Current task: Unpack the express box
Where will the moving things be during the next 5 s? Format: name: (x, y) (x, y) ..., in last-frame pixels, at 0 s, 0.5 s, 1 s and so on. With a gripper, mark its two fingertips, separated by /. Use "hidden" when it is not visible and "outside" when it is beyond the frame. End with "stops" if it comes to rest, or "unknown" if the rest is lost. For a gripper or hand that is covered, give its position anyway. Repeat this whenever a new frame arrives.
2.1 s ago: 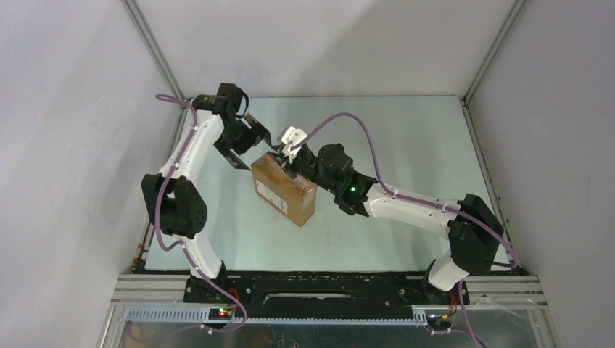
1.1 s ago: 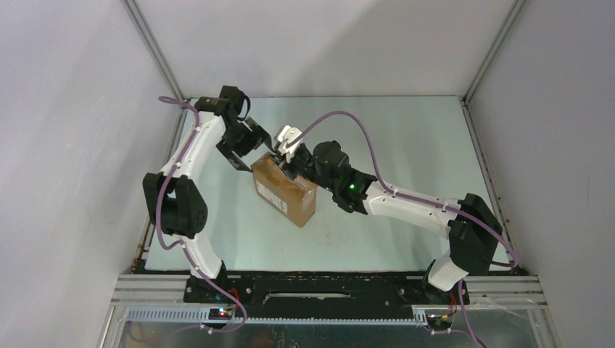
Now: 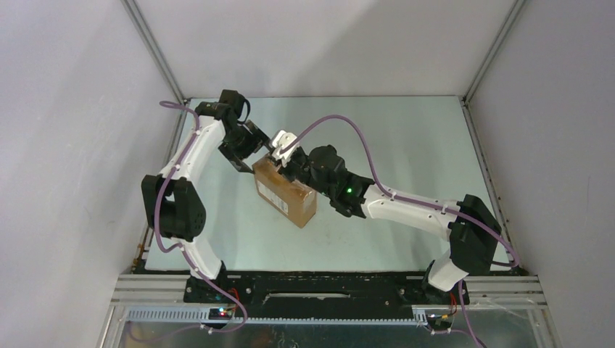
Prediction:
robot's right gripper: (268, 155)/(271, 151) (268, 156)/(270, 152) (266, 156)/(269, 151) (267, 156)/(269, 152) (268, 158)/(271, 153) (271, 161)/(274, 157) (275, 164)/(277, 160) (278, 165)/(281, 160) (277, 162)/(280, 158) (282, 165)/(285, 161) (290, 171)/(293, 167)

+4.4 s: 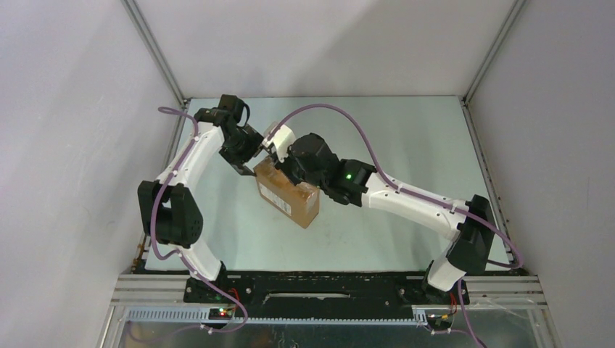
brown cardboard box: (287, 192) (289, 191) (290, 189) (292, 187) (295, 186) (298, 184) stops
orange utility knife: hidden hidden hidden (294, 170) (302, 168) (311, 166) (319, 164) (326, 159) (333, 155) (337, 150) (335, 146)
robot's left gripper: (256, 174)/(271, 158) (256, 175)/(271, 158) (255, 175)/(271, 157) (251, 170)/(273, 152) (257, 148)/(278, 134) (271, 146)/(290, 138) (307, 151)/(315, 162) (316, 173)/(319, 185) (322, 186)/(322, 187) (336, 143)/(336, 143) (337, 140)/(337, 139)
robot's right gripper: (281, 164)/(284, 160) (288, 169)/(291, 166) (303, 181)/(305, 178) (309, 178)/(312, 174) (314, 174)/(317, 171) (315, 164)/(318, 161) (324, 176)/(325, 174) (329, 188)/(329, 185) (333, 183)/(336, 175) (340, 137)/(351, 136) (341, 113)/(345, 114)

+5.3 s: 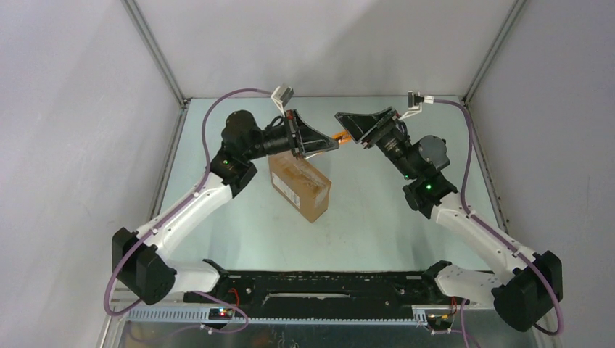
orange utility knife: (333, 142) (334, 143) (328, 142) (317, 146) (303, 155) (299, 160) (301, 163) (302, 164) stops
robot's left gripper: (339, 144)/(339, 144) (338, 142)/(338, 142) (288, 144)/(305, 129) (251, 163)/(271, 144) (261, 171)/(278, 155) (262, 172)/(277, 157) (265, 172)/(278, 158) stops
robot's right gripper: (338, 113)/(343, 113) (343, 110)/(343, 110) (340, 115)/(343, 115) (306, 123)/(310, 121) (291, 135)/(295, 132) (290, 140)/(293, 136) (290, 144)/(294, 140) (291, 146)/(295, 142) (292, 145)/(295, 142) (292, 148)/(295, 144) (295, 153)/(298, 150)

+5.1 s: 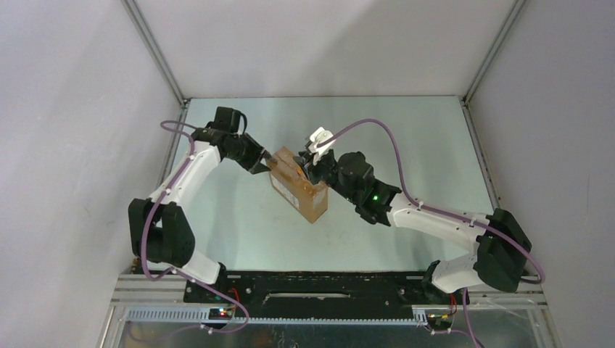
orange utility knife: (302, 169) (304, 171) (304, 171) (302, 171) (301, 170) (303, 170) (307, 170) (310, 172) (313, 174) (316, 176) (319, 178)
robot's right gripper: (296, 155)/(299, 152) (301, 159)/(304, 156) (302, 159)/(305, 156) (301, 159)/(304, 156) (296, 155)/(299, 153) (298, 156)/(302, 153) (303, 156)/(307, 153) (307, 159)/(311, 156) (310, 160)/(314, 157) (314, 163)/(318, 160) (317, 165)/(321, 162)

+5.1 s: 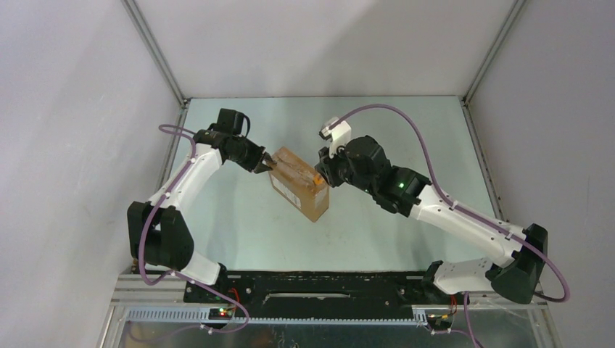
brown cardboard box: (299, 185) (299, 185) (299, 185) (298, 183) (298, 182) (298, 182) (297, 183) (297, 184) (307, 185) (312, 185) (312, 186)
orange utility knife: (320, 179) (323, 181) (325, 182) (331, 185) (337, 188) (337, 192) (327, 197) (316, 201) (310, 200) (329, 191) (341, 142)
robot's left gripper: (270, 168)/(272, 164) (270, 168)/(272, 164) (270, 168)/(272, 164) (270, 168)/(272, 164) (270, 168)/(272, 164) (263, 170)/(274, 157) (244, 180)/(261, 165) (247, 190)/(266, 175) (292, 172)/(314, 162) (264, 149)/(287, 137) (254, 209)/(279, 201)
robot's right gripper: (318, 165)/(322, 163) (321, 167)/(325, 165) (323, 169)/(327, 166) (326, 170)/(330, 168) (330, 172)/(334, 170) (343, 177)/(347, 175) (339, 172)/(343, 170) (320, 185)/(324, 182) (305, 190)/(308, 187) (325, 181)/(329, 178) (346, 126)/(350, 124)

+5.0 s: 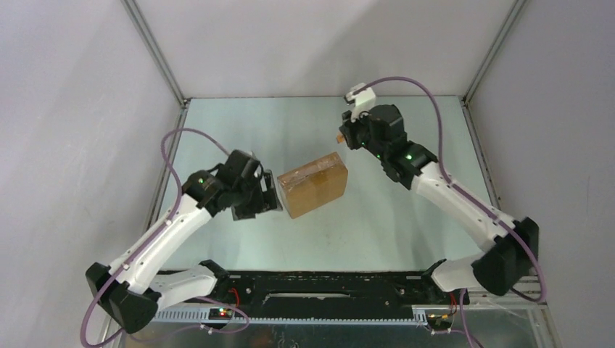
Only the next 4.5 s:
orange utility knife: (342, 137) (336, 154) (333, 170) (332, 180) hidden hidden hidden hidden hidden hidden
robot's left gripper: (256, 214)/(281, 207) (277, 219)/(300, 210) (271, 195)/(293, 184) (266, 180)/(290, 168) (268, 167)/(294, 155) (284, 169)/(308, 159) (292, 171)/(310, 163) (298, 171)/(311, 164) stops
robot's right gripper: (342, 127)/(346, 125) (333, 143)/(336, 140) (331, 162)/(335, 160) (332, 168)/(336, 166) (340, 153)/(345, 152) (318, 155)/(323, 153) (317, 161)/(322, 160) (319, 165)/(324, 164) (320, 157)/(324, 156) (319, 160)/(324, 159)

